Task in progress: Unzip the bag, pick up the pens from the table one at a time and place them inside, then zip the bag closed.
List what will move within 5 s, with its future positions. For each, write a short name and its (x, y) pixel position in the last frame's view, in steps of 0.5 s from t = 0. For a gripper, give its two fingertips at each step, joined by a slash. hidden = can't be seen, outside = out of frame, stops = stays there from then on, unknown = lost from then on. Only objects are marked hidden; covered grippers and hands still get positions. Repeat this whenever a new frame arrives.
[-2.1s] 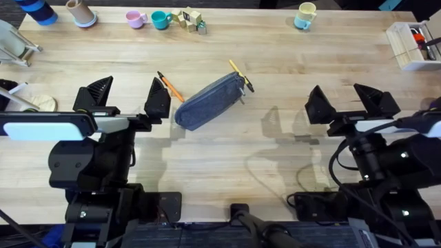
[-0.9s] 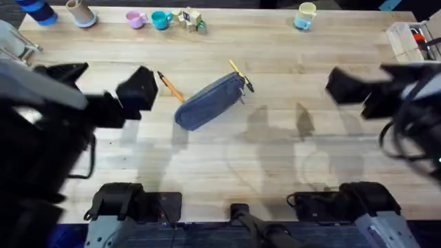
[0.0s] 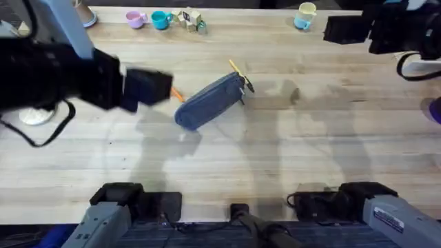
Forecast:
robot's left gripper: (119, 59)/(163, 75) (145, 75)/(173, 113) (152, 83)/(175, 122) (169, 86)/(188, 118) (179, 100)/(190, 116) (184, 108)/(184, 108) stops
robot's right gripper: (330, 25)/(373, 22) (330, 25)/(373, 22) (330, 25)/(373, 22) (330, 25)/(373, 22) (330, 25)/(373, 22) (317, 26)/(353, 23) (280, 53)/(308, 56) (250, 79)/(275, 74) (237, 79)/(262, 72) (230, 83)/(251, 76) (230, 83)/(241, 79)

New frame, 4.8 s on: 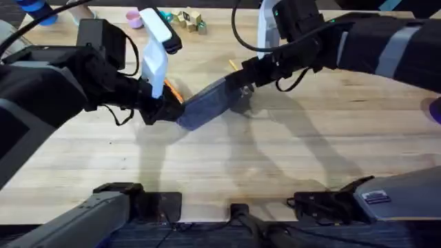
blue denim pencil bag: (210, 101) (209, 101) (212, 101) (215, 100) (211, 98) (191, 91) (188, 87) (200, 93) stops
robot's left gripper: (184, 108)/(184, 108) (184, 108)/(184, 108) (184, 108)/(184, 108) (185, 108)/(185, 108) (183, 109)/(183, 109) (179, 115)/(179, 115) (179, 115)/(179, 115) (183, 111)/(183, 111) stops
robot's right gripper: (229, 85)/(244, 79) (234, 81)/(238, 79) (237, 81)/(237, 81) (240, 72)/(240, 72) (233, 72)/(233, 72) (181, 72)/(181, 72) (172, 84)/(178, 72) (196, 78)/(215, 52) (231, 42)/(257, 25) (233, 61)/(259, 50) (230, 64)/(255, 57)

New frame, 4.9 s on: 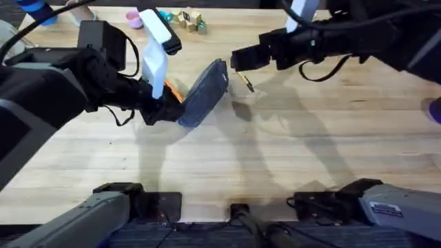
blue denim pencil bag: (203, 94) (203, 94) (203, 94) (203, 94) (203, 94) (204, 94) (206, 95) (210, 96) (214, 97) (216, 96) (212, 97)
robot's right gripper: (232, 61)/(257, 54) (219, 66)/(243, 58) (216, 68)/(238, 61) (212, 71)/(228, 65) (216, 67)/(224, 65) (221, 66)/(221, 66) (224, 66)/(224, 66) (232, 67)/(232, 67) (239, 67)/(239, 67) (242, 63)/(243, 63) (230, 69)/(230, 69)

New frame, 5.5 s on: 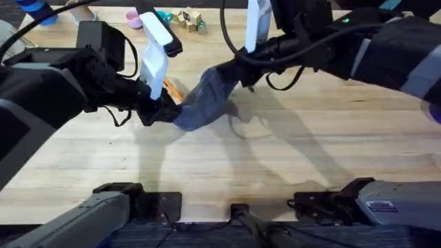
blue denim pencil bag: (206, 99) (194, 92) (195, 94) (206, 100) stops
robot's right gripper: (215, 73)/(215, 73) (189, 74)/(189, 74) (170, 101)/(185, 78) (203, 107)/(223, 86) (227, 79)/(252, 66) (234, 66)/(255, 64) (237, 61)/(253, 65) (240, 60)/(255, 66) (229, 73)/(243, 76) (228, 70)/(241, 73) (232, 71)/(236, 72)

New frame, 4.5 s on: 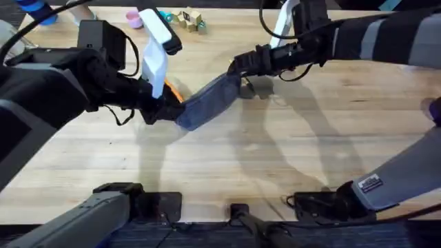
blue denim pencil bag: (209, 101) (209, 101) (209, 101) (209, 101) (209, 99) (206, 100) (207, 99) (208, 98) (209, 100) (206, 104) (202, 107)
robot's right gripper: (228, 70)/(241, 73) (232, 71)/(236, 72) (233, 72)/(233, 72) (233, 66)/(233, 66) (230, 64)/(230, 64) (216, 71)/(216, 71) (219, 58)/(219, 58) (226, 68)/(226, 68) (229, 71)/(230, 71) (225, 76)/(225, 76) (211, 82)/(211, 82)

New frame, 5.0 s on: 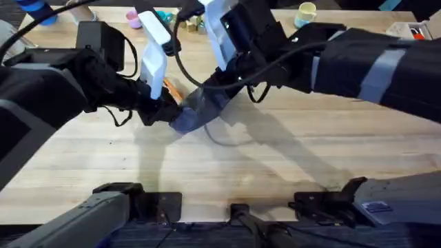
blue denim pencil bag: (201, 107) (205, 100) (207, 94) stops
robot's right gripper: (211, 81)/(211, 81) (209, 51)/(209, 51) (206, 22)/(238, 3) (213, 29)/(244, 12) (237, 56)/(258, 33) (245, 61)/(255, 26) (238, 83)/(238, 49) (236, 83)/(231, 48) (231, 81)/(225, 50) (227, 69)/(227, 69) (227, 68)/(227, 68)

